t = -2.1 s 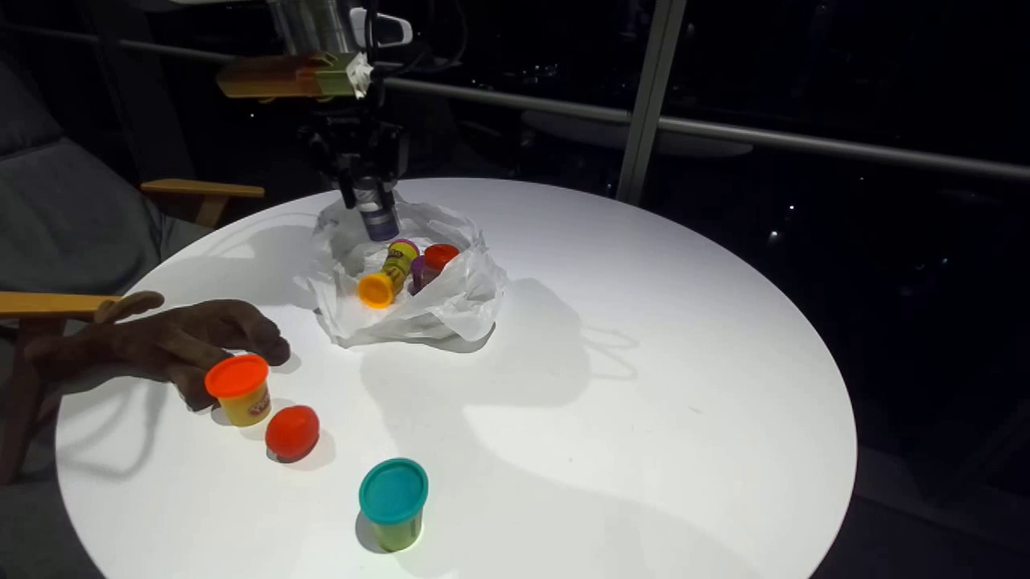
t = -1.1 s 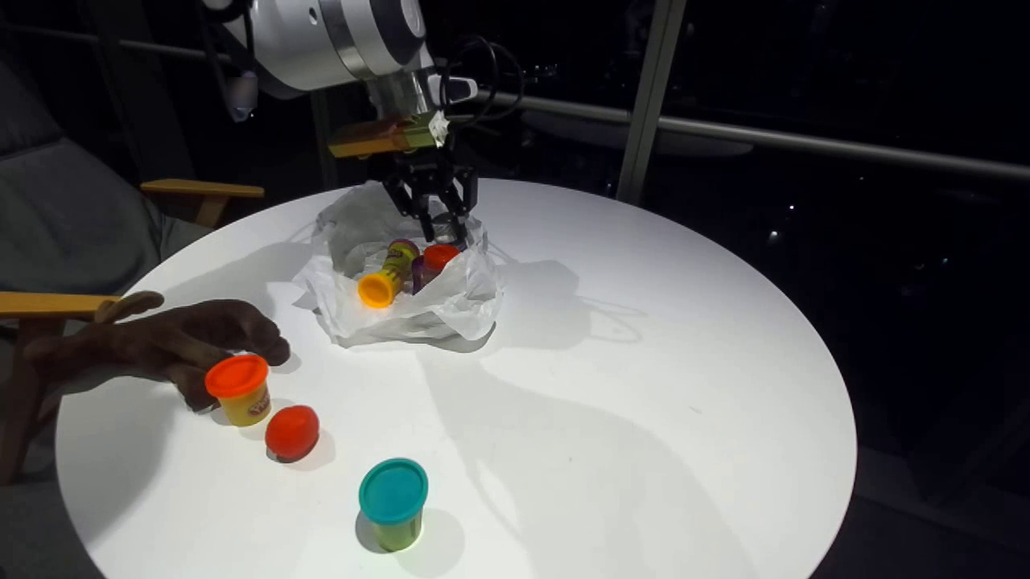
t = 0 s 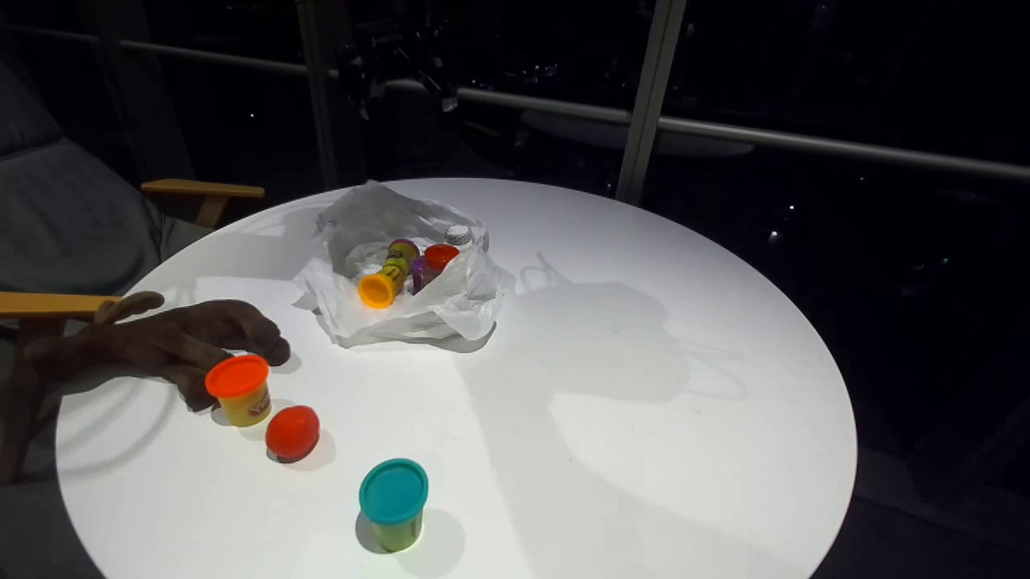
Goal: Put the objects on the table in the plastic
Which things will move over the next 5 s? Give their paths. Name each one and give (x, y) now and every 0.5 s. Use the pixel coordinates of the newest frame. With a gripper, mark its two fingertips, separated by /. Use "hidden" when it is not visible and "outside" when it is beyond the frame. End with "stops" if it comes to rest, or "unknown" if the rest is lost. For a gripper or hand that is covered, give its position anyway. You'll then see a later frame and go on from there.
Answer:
play dough tub with teal lid: (393, 503) (393, 503) (393, 503) (393, 503) (393, 503) (393, 503) (381, 508) (393, 413) (367, 292) (367, 249) (384, 237)
gripper: (449, 133)/(388, 139) (488, 202)/(400, 208) (561, 406)/(437, 398) (543, 452)/(423, 437) (460, 494)/(340, 487) (439, 493)/(321, 491) (409, 505)/(349, 504) (420, 422)/(368, 417) (376, 245)/(332, 243) (386, 254)/(351, 253) (394, 225)/(365, 225)

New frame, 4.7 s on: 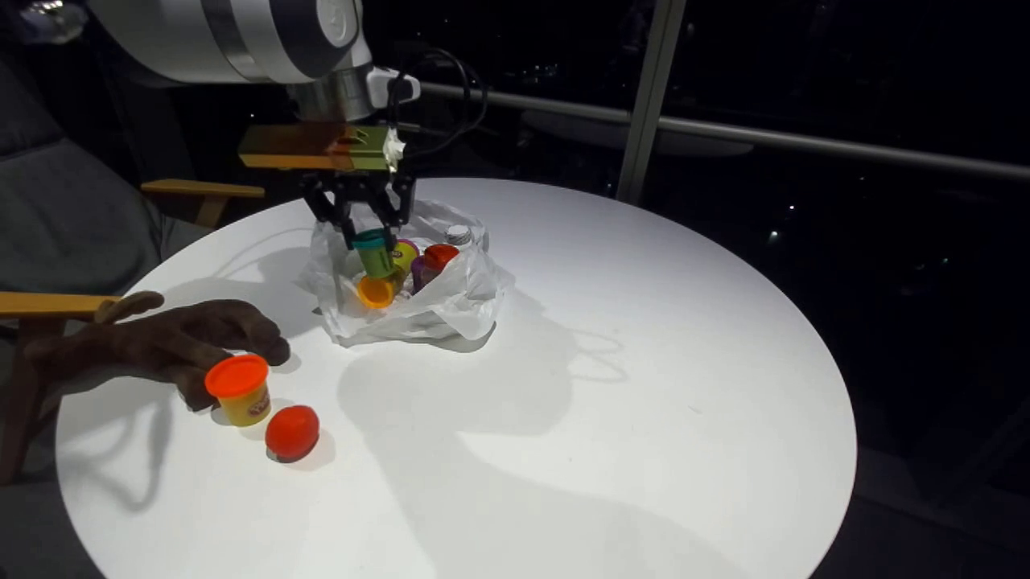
play dough tub with teal lid: (373, 253) (390, 230) (377, 224) (353, 237) (350, 245) (354, 252) hidden hidden (354, 253) stops
gripper: (389, 247)/(357, 246) (401, 224)/(373, 224) (393, 218)/(365, 217) (361, 228)/(333, 227) (376, 249)/(339, 248) (401, 199)/(344, 197) (424, 211)/(361, 202) (380, 336)/(308, 315) (307, 384)/(223, 364) (271, 385)/(176, 373) (275, 383)/(177, 377)

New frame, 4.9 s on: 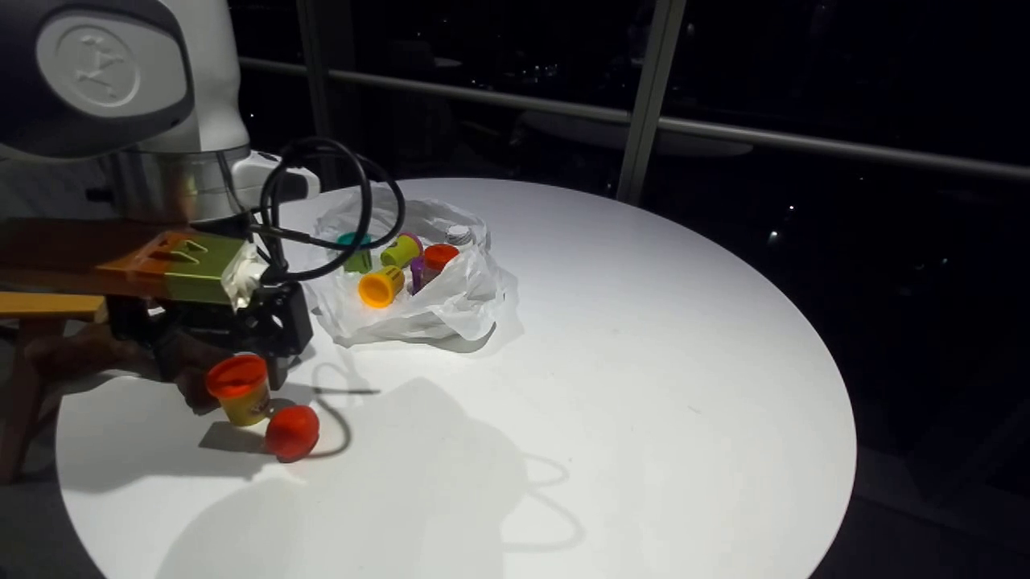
yellow play dough tub with red-orange lid: (240, 389) (240, 388) (249, 373) (291, 282) (336, 204) (377, 221) (404, 244) (405, 251) (406, 254) (406, 254) hidden
gripper: (275, 381)/(177, 376) (280, 386)/(185, 384) (270, 380)/(221, 380) (285, 260)/(240, 260) (354, 203)/(318, 205) (391, 219)/(361, 220) (423, 245)/(395, 249) (431, 228)/(381, 235) (430, 145)/(369, 155) (438, 212)/(356, 207) (432, 395)/(338, 376)

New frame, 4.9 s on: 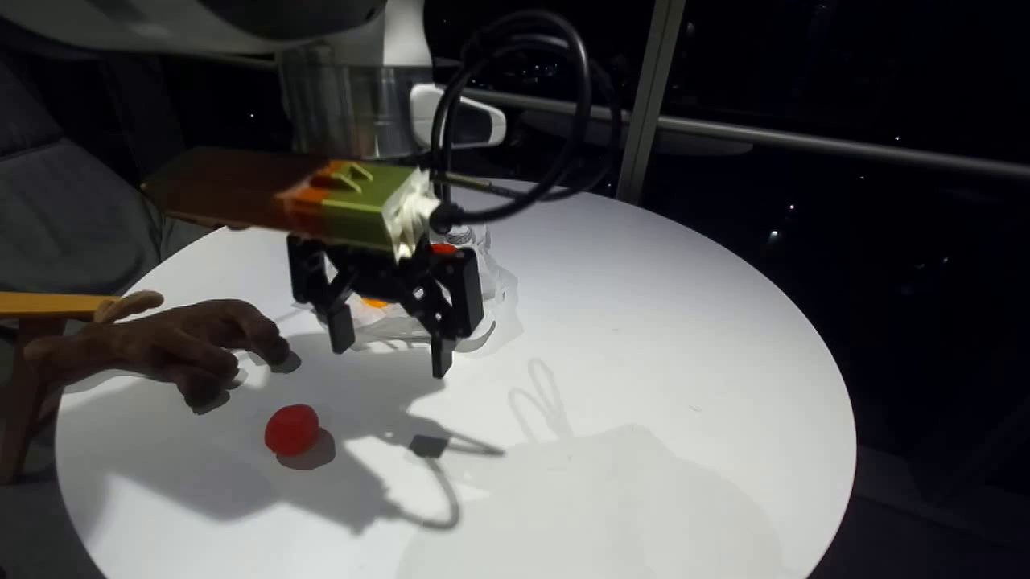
red toy fruit: (291, 433) (291, 433) (291, 433) (291, 433) (293, 433) (299, 427) (323, 289) (359, 251) (380, 297) (368, 323) (355, 322)
gripper: (442, 366)/(350, 346) (395, 409)/(299, 396) (348, 411)/(249, 405) (321, 399)/(221, 398) (349, 427)/(260, 429) (323, 450)/(281, 452) (345, 312)/(309, 314) (383, 253)/(353, 253) (405, 271)/(363, 270) (398, 238)/(337, 238) (364, 231)/(301, 231)

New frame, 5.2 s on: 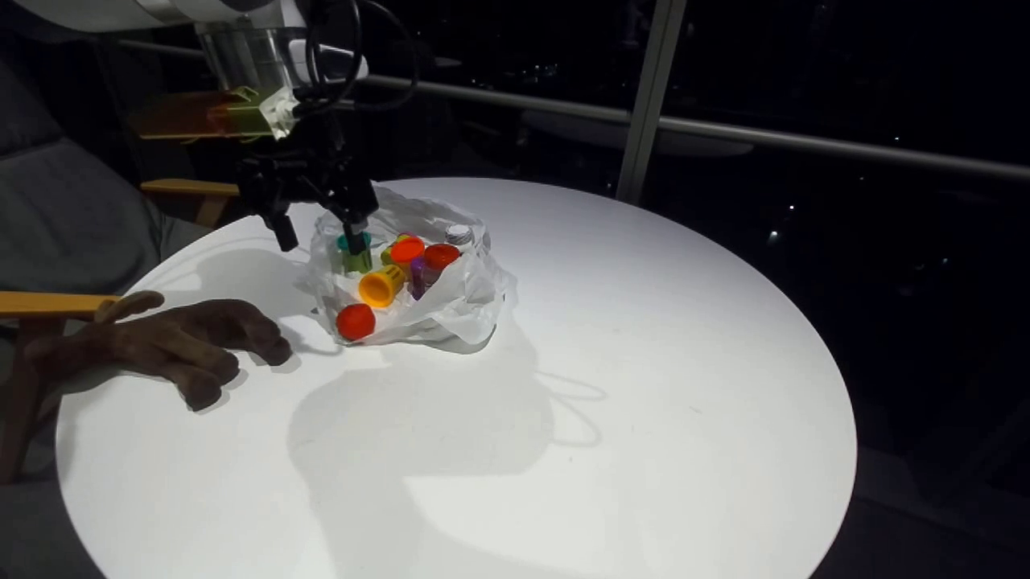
red toy fruit: (354, 322) (354, 322) (354, 322) (354, 320) (359, 299) (376, 277) (407, 253) (420, 246) (413, 260) (410, 278) (409, 290)
spice bottle with red cap: (439, 272) (439, 272) (439, 272) (439, 272) (439, 272) (440, 271) (442, 271) (443, 270) (443, 270) (434, 294) (428, 330)
gripper: (358, 252)/(293, 249) (377, 292)/(311, 281) (384, 317)/(319, 300) (380, 333)/(325, 318) (371, 329)/(340, 321) (382, 264)/(352, 258) (425, 251)/(397, 249) (451, 243)/(400, 243) (440, 252)/(382, 253) (415, 284)/(352, 285) (399, 271)/(333, 272)

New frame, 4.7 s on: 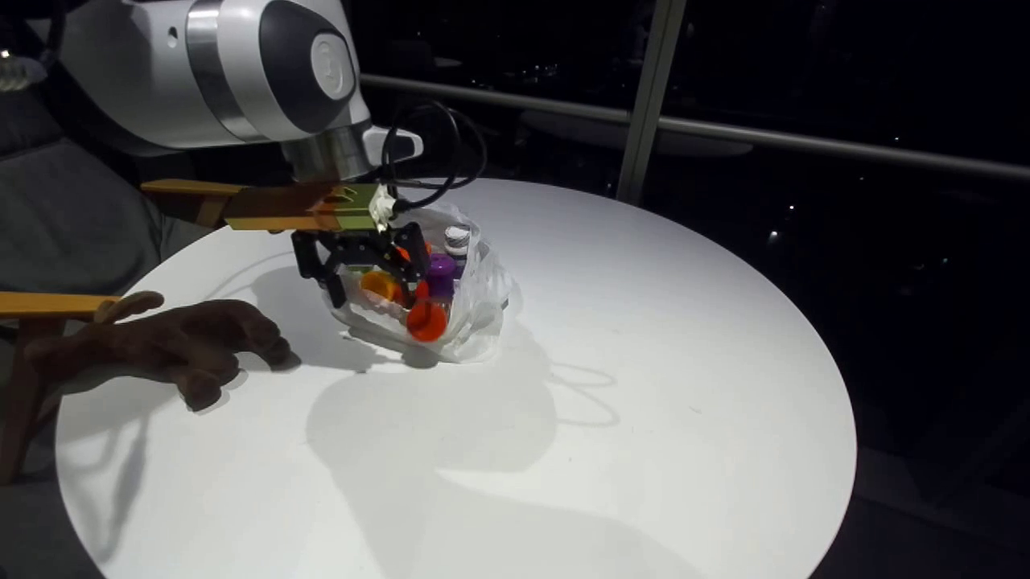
spice bottle with red cap: (430, 315) (427, 342) (427, 344) (427, 344) (427, 344) (426, 345) (425, 345) (426, 343) (420, 307) (412, 273) (432, 281)
gripper: (409, 304)/(343, 304) (375, 206)/(309, 209) (381, 193)/(316, 199) (451, 305)/(372, 309) (467, 349)/(383, 351) (463, 351)/(384, 346) (455, 374)/(381, 368) (438, 375)/(403, 372) (443, 335)/(409, 333) (404, 293)/(371, 296) (437, 287)/(409, 290)

